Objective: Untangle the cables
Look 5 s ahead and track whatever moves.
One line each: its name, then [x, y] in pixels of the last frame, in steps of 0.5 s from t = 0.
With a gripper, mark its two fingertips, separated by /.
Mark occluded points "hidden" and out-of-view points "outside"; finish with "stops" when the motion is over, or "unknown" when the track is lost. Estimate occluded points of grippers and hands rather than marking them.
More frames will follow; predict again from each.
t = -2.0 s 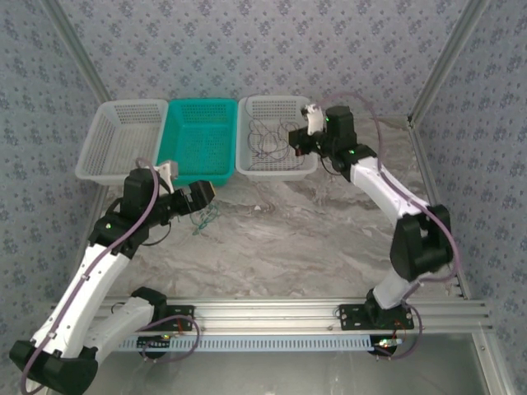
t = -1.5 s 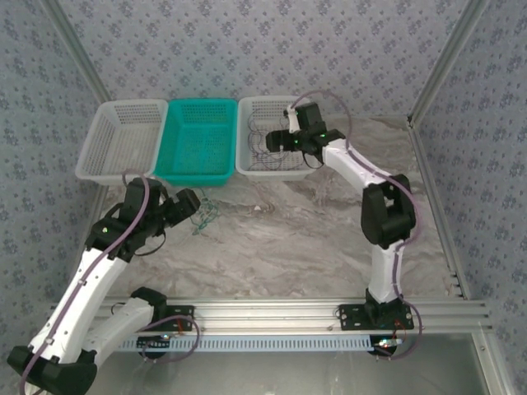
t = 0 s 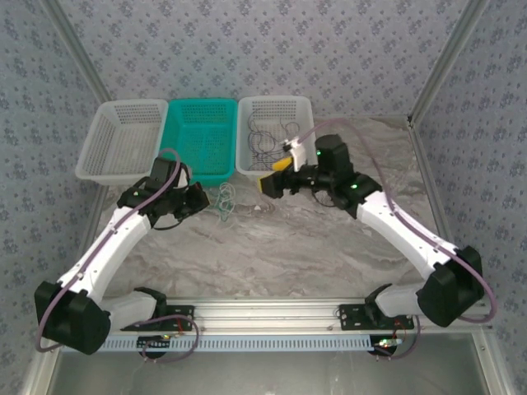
green cable: [222, 201] [240, 207] [240, 196] [210, 195] [194, 178] [188, 154] [192, 160] stops
green cable: [225, 204] [245, 210] [248, 196] [323, 186] [345, 211] [344, 217] [344, 216] [328, 209] [310, 205] [307, 204] [305, 204]
white cable: [226, 202] [249, 209] [250, 200] [323, 191] [346, 214] [346, 219] [344, 220] [327, 216] [306, 215] stops
white cable: [227, 206] [251, 210] [254, 203] [325, 191] [348, 214] [348, 219] [346, 219] [330, 215] [311, 213] [310, 212] [308, 210]
white cable: [226, 201] [249, 207] [249, 196] [326, 185] [349, 210] [348, 214] [348, 213] [333, 207] [317, 201] [317, 199] [317, 196]
robot's left gripper: [206, 203]/[207, 202] [226, 198]/[226, 198] [224, 195]/[224, 195] [191, 198]/[192, 198] [196, 176]/[196, 176] [179, 127]/[179, 127] [185, 141]/[196, 136] [194, 117]/[211, 114] [280, 182]/[291, 195] [295, 193]/[296, 194] [292, 196]/[292, 197]
robot's right gripper: [258, 180]/[274, 167] [233, 191]/[244, 183] [247, 187]/[247, 187] [327, 182]/[327, 182] [351, 207]/[352, 207] [353, 212]/[353, 212] [356, 212]/[356, 212] [337, 199]/[337, 199] [306, 198]/[306, 198] [301, 199]/[304, 197] [311, 204]/[326, 198]

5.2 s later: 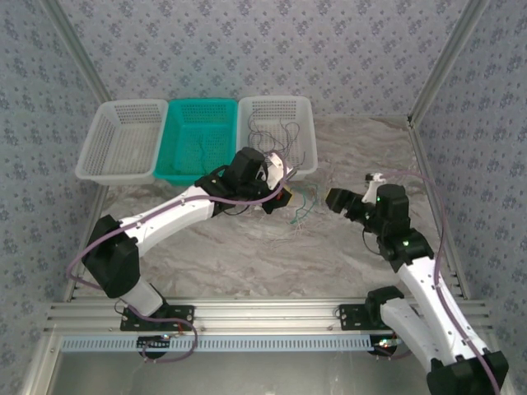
green cable: [304, 203] [302, 205] [300, 205] [298, 204] [300, 206] [300, 207] [285, 200] [269, 191] [264, 184] [263, 177] [261, 175]
white cable: [301, 216] [300, 217] [297, 219] [293, 222] [296, 223] [300, 219] [302, 214] [282, 208] [267, 206] stops
white cable: [308, 209] [306, 211] [304, 213] [302, 215] [306, 212] [313, 208] [314, 206] [290, 207] [271, 213] [266, 223] [271, 225]
white cable: [317, 195] [315, 197] [314, 199] [311, 200] [315, 200] [320, 200] [320, 200] [297, 201] [316, 196] [374, 185] [396, 181]
robot's left gripper: [292, 196]/[292, 197] [291, 195]/[291, 196] [288, 194]/[288, 194] [283, 195]/[284, 196] [283, 195]/[283, 195] [239, 214]/[239, 214] [231, 210]/[231, 210] [235, 181]/[236, 182] [232, 176]/[233, 176] [227, 174]/[228, 174] [212, 148]/[213, 149]
robot's right gripper: [329, 192]/[349, 199] [316, 188]/[328, 203] [330, 196]/[330, 196] [313, 186]/[323, 208] [305, 193]/[305, 193] [357, 196]/[357, 196] [353, 189]/[358, 200] [322, 174]/[345, 190] [276, 212]/[289, 212] [278, 217]/[289, 216] [283, 215]/[295, 215]

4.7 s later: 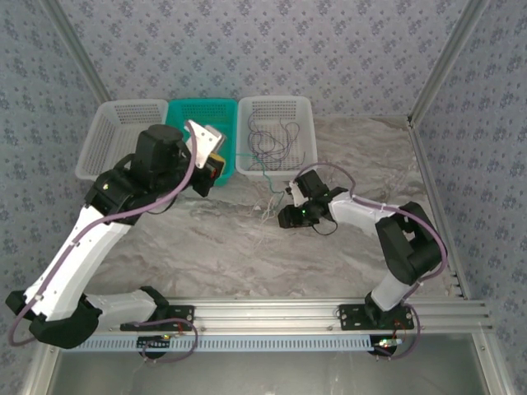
green cable: [262, 174] [260, 176] [259, 177] [265, 170] [269, 175] [270, 177] [275, 174] [278, 177] [278, 193] [271, 199] [264, 205]
white cable: [266, 209] [266, 206] [265, 202] [270, 203] [275, 205] [280, 207] [290, 203] [302, 201] [316, 205] [318, 202] [321, 199]
white cable: [263, 227] [277, 223] [290, 220] [286, 215] [282, 213] [285, 211] [294, 204] [305, 201] [318, 205] [321, 203] [324, 200]
robot's left gripper: [221, 161]/[222, 162] [224, 171]/[224, 171] [221, 189]/[221, 189] [230, 157]/[231, 157] [240, 183]/[240, 183] [245, 188]/[245, 188] [239, 183]/[239, 183] [239, 186]/[239, 186] [237, 198]/[238, 198] [244, 201]/[244, 201] [209, 232]/[215, 232]
robot's right gripper: [281, 222]/[291, 221] [282, 211]/[290, 211] [289, 201]/[305, 204] [300, 191]/[319, 195] [295, 205]/[314, 204] [287, 189]/[305, 186] [311, 182]/[311, 182] [318, 170]/[319, 170] [327, 194]/[327, 194] [314, 168]/[323, 164] [308, 206]/[322, 201]

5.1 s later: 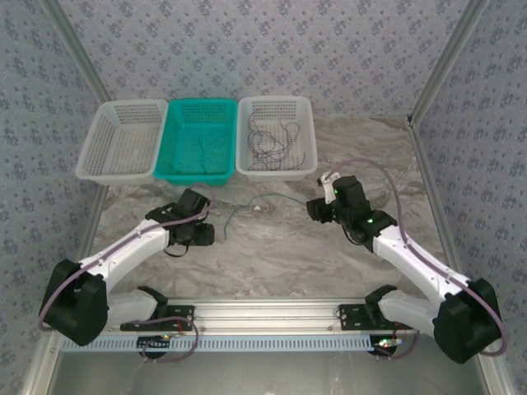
green cable: [263, 206] [263, 206] [263, 206] [263, 207] [265, 216] [257, 187] [219, 127] [201, 136] [203, 142] stops
white cable: [321, 198] [322, 197] [322, 197] [322, 197] [322, 202] [318, 216] [319, 216] [317, 212] [310, 203] [301, 200] [273, 150]
white cable: [324, 200] [324, 200] [324, 200] [324, 200] [324, 202] [326, 213] [327, 213] [324, 214] [315, 216] [306, 217] [324, 216]
robot's left gripper: [194, 236]/[208, 236] [227, 184]/[246, 194] [250, 190]/[267, 203] [265, 197]/[270, 201] [277, 195]/[277, 196] [254, 174]/[255, 174] [178, 109]/[179, 109] [179, 123]/[192, 123] [233, 135]/[247, 141] [282, 190]/[292, 194] [265, 131]/[265, 131]
robot's right gripper: [311, 203]/[325, 198] [330, 195]/[346, 195] [334, 199]/[350, 199] [334, 202]/[350, 203] [312, 208]/[336, 213] [337, 213]/[338, 214] [341, 210]/[341, 210] [340, 210]/[341, 210] [324, 195]/[325, 195] [309, 186]/[310, 186] [338, 215]/[343, 216]

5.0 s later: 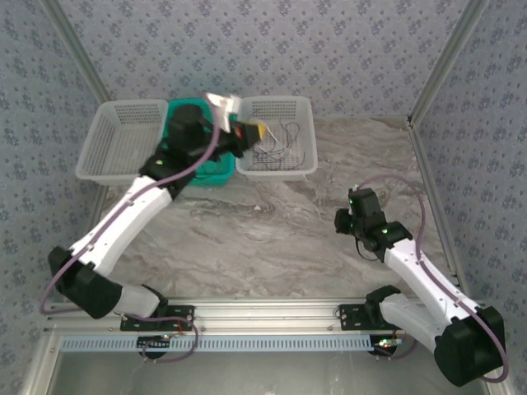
white cable: [273, 150] [226, 144] [178, 139] [127, 125] [98, 114] [117, 144] [125, 151] [127, 154] stops
white cable: [324, 216] [326, 223] [329, 231] [331, 236] [331, 236] [331, 236] [330, 236] [329, 235] [327, 235] [321, 227] [325, 204]
robot's left gripper: [263, 129]/[264, 129] [176, 75]/[176, 75] [99, 92]/[100, 91] [78, 103]/[79, 102] [55, 68]/[56, 68] [92, 124]/[99, 119] [131, 101]/[151, 94] [258, 184]/[277, 191] [261, 203]/[281, 211] [286, 245]/[300, 257] [286, 238]/[286, 238]
robot's right gripper: [339, 216]/[344, 217] [346, 226]/[348, 226] [346, 223]/[347, 223] [350, 225]/[351, 225] [349, 222]/[350, 222] [351, 221]/[352, 221] [346, 217]/[346, 217] [323, 214]/[334, 215] [314, 218]/[314, 218] [309, 202]/[309, 202] [336, 184]/[336, 184]

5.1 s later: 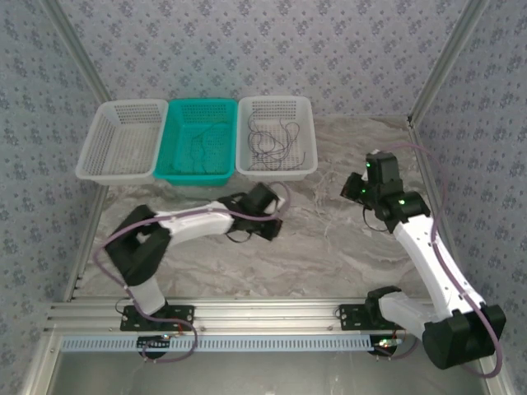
white cable: [326, 199] [250, 146] [174, 92] [115, 59] [120, 105] [126, 151] stops
white cable: [391, 186] [386, 202] [381, 217] [376, 229] [375, 229] [375, 228] [356, 211] [325, 151] [312, 160] [220, 142] [128, 123]
robot's left gripper: [277, 230]/[277, 230] [177, 132]/[178, 132] [111, 62]/[112, 61] outside [82, 80]/[82, 80] [111, 138]/[118, 133] [129, 90]/[150, 82] [281, 143]/[299, 156] [304, 132]/[304, 132] [215, 87]/[216, 87] [107, 97]/[108, 96]
robot's right gripper: [349, 184]/[349, 184] [399, 208]/[399, 208] [396, 218]/[396, 218] [392, 221]/[392, 221] [392, 221]/[392, 221] [392, 221]/[392, 221] [374, 187]/[374, 187] [341, 139]/[341, 139] [322, 146]/[322, 146] [324, 149]/[339, 158] [332, 154]/[349, 164]

